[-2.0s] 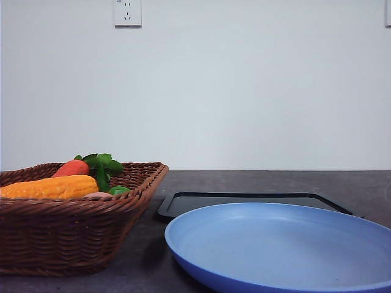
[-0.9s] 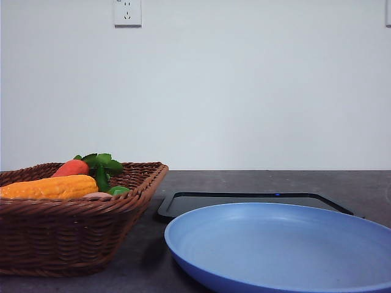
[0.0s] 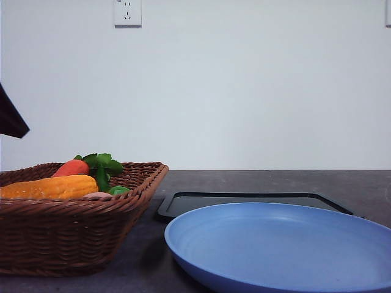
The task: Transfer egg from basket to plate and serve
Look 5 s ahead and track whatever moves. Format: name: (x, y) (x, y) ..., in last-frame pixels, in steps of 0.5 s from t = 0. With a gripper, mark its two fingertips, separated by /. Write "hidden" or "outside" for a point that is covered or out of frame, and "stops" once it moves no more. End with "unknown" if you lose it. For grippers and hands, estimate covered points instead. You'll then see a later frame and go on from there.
brown egg: (98, 211) (98, 211) (98, 211) (98, 211) (98, 211) (98, 211) (97, 211) (97, 169) (238, 96) (271, 148) (273, 163)
blue plate: (290, 250) (290, 250) (284, 250) (309, 230) (340, 194) (345, 194) (345, 194) (342, 195) (323, 184) (320, 186) (319, 192)
robot's left gripper: (25, 131)/(26, 131) (33, 142)/(49, 124) (32, 142)/(49, 124) (43, 146)/(69, 116) (76, 181)/(107, 161) (93, 221)/(122, 207) (97, 219)/(115, 211) (98, 178)/(116, 168) (239, 70)/(255, 53) (279, 153)/(299, 150) (275, 153)/(306, 150)
robot's right gripper: outside (371, 206)/(386, 216) (354, 237)/(354, 237) (380, 209)/(380, 209) outside outside outside outside outside outside outside

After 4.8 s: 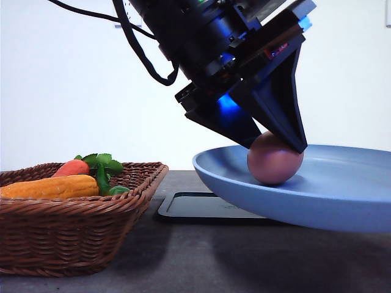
brown egg: (275, 158) (270, 171) (224, 169) (214, 183) (221, 186) (222, 187) (223, 187) (223, 187) (222, 187) stops
blue plate: (320, 187) (318, 198) (291, 183) (262, 195) (255, 197) (262, 197) stops
robot's left gripper: (277, 153)/(303, 150) (264, 161)/(295, 158) (188, 22)/outside outside outside outside (103, 69)/(103, 69) (49, 101)/(49, 101) (22, 89)/(22, 89) (9, 54)/(9, 54) outside
robot's right gripper: outside outside (350, 178)/(350, 178) (307, 196)/(307, 196) (300, 191)/(311, 199) (338, 135)/(344, 140) (357, 90)/(357, 90) (351, 64)/(351, 64) (355, 79)/(355, 79) stops

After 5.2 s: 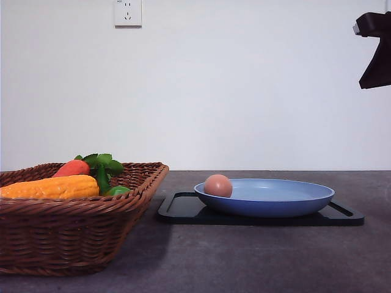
robot's right gripper: (356, 79)/(356, 79) (356, 79)/(356, 79) (356, 79)/(356, 79) (374, 63)/(374, 63) outside outside outside stops

